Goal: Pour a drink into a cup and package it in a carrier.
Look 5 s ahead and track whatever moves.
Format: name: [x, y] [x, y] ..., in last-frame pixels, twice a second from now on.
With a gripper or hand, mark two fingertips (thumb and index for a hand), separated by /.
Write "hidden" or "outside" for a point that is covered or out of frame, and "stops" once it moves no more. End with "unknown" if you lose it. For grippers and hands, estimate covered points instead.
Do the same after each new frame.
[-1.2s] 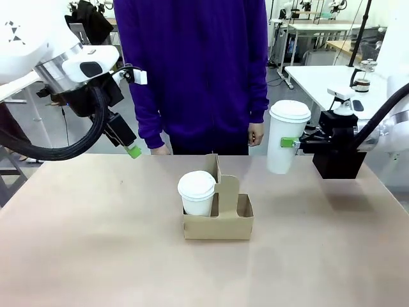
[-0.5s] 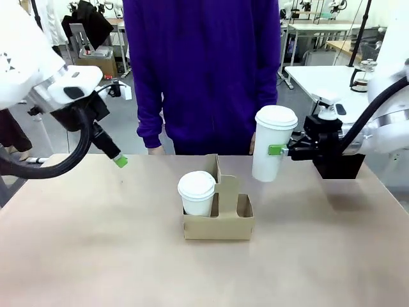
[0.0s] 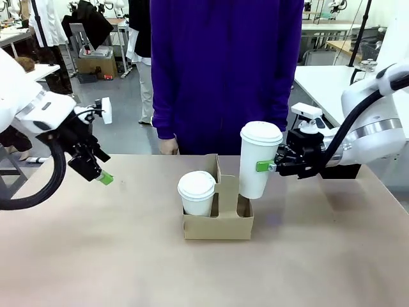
white lidded paper cup: [258, 159] [252, 166] [249, 174] [246, 182] [243, 189] [242, 193] stops
hand on the left: [176, 152]/[172, 157] [183, 153]/[179, 157] stops
robot's right gripper: [242, 153]/[256, 165] [236, 159]/[250, 173] [231, 167]/[246, 182] [229, 176]/[243, 190] [228, 185]/[243, 199] [227, 192]/[242, 207] [230, 185]/[247, 203] [247, 172]/[262, 191] [296, 154]/[299, 173] [360, 157]/[352, 168] [369, 167]/[359, 176]

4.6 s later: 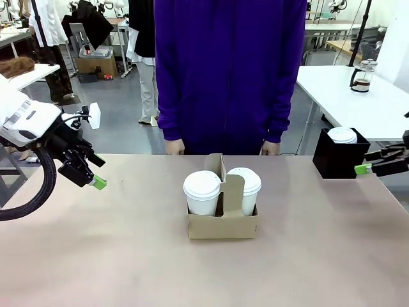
white lidded paper cup: [242, 196] [242, 196] [242, 196] [242, 196] [243, 171] [256, 121] [272, 100] hidden hidden hidden hidden
white lidded paper cup: [203, 200] [203, 200] [203, 200] [203, 200] [210, 175] [239, 125] [280, 101] [313, 91] [346, 82] [363, 78] [368, 79]
brown cardboard cup carrier: [223, 205] [223, 205] [223, 205] [223, 205] [226, 181] [245, 131] [281, 105] [317, 95] [353, 85] [370, 81] [374, 82]
hand on the left: [181, 153]/[177, 157] [181, 153]/[177, 157] [206, 153]/[197, 164] [230, 154]/[217, 170] [231, 142]/[226, 148] [252, 92]/[247, 99] [288, 73]/[284, 79] [328, 67]/[326, 71] [367, 60]/[368, 64] [373, 68]/[372, 73] [356, 86]/[349, 92]
hand on the right: [263, 153]/[267, 157] [263, 153]/[267, 157] [263, 152]/[265, 156] [263, 151]/[262, 154] [247, 131]/[246, 135] outside [239, 106]/[237, 109] outside outside outside outside

